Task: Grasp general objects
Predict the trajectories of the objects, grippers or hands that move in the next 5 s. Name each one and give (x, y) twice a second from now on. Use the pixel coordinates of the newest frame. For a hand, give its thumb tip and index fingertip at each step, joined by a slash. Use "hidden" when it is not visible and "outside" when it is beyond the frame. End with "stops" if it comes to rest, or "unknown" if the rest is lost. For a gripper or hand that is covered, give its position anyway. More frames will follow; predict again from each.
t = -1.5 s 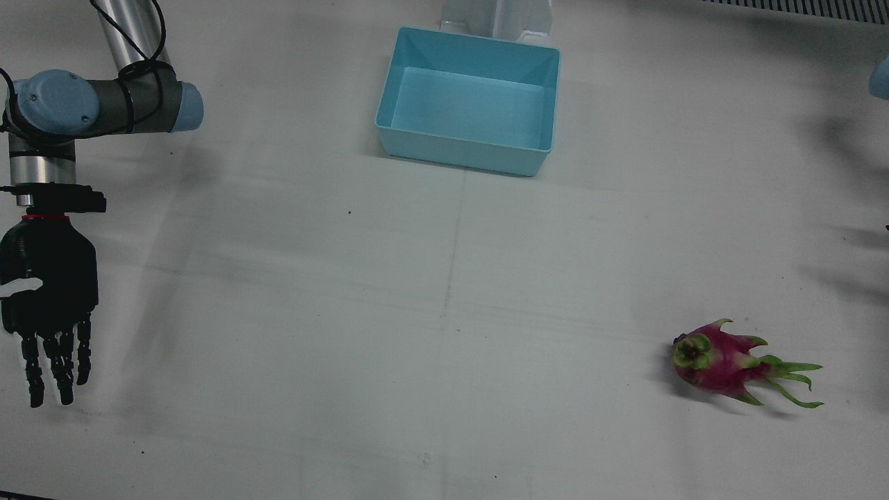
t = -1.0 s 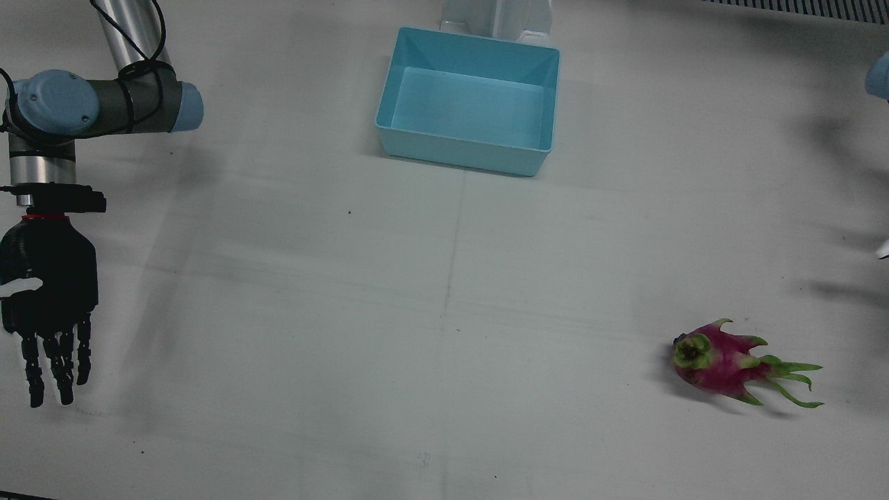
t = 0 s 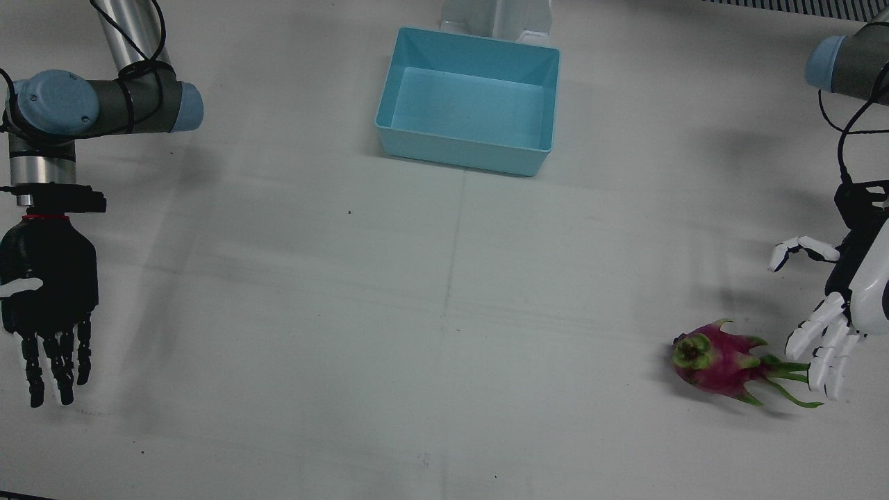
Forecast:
pink dragon fruit: (725, 362) (725, 362) (725, 362) (725, 362) (725, 362) (725, 363) (724, 365) (724, 366) (723, 364) (721, 359) (724, 337)
right robot hand: (772, 268)/(790, 356) (741, 271)/(752, 360) (709, 274)/(713, 364) (677, 276)/(674, 368) (670, 283)/(672, 386) (669, 292)/(672, 396) (670, 301)/(672, 403) (672, 311)/(671, 409) (673, 317)/(668, 405) (674, 321)/(663, 395) (674, 316)/(671, 364)

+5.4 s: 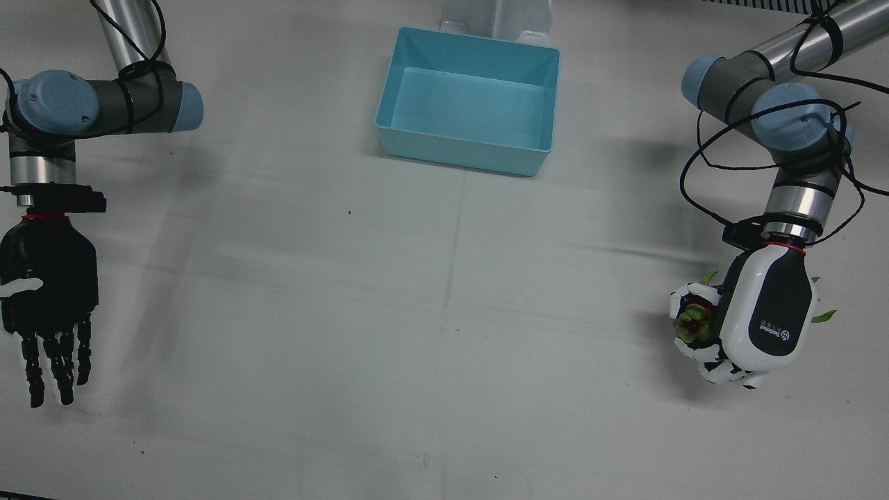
pink dragon fruit: (726, 319) (701, 291) (658, 237) (609, 177) (574, 128) (551, 89) (529, 51) (509, 42) (492, 67) (476, 91) (470, 99)
right robot hand: (674, 312)/(678, 340) (649, 281)/(649, 311) (607, 218)/(603, 248) (560, 147)/(551, 175) (528, 94)/(514, 118) (508, 57)/(492, 75) (488, 19)/(469, 32) (473, 0)/(449, 8) (464, 0)/(431, 5) (455, 0)/(413, 1) (481, 44)/(439, 57)

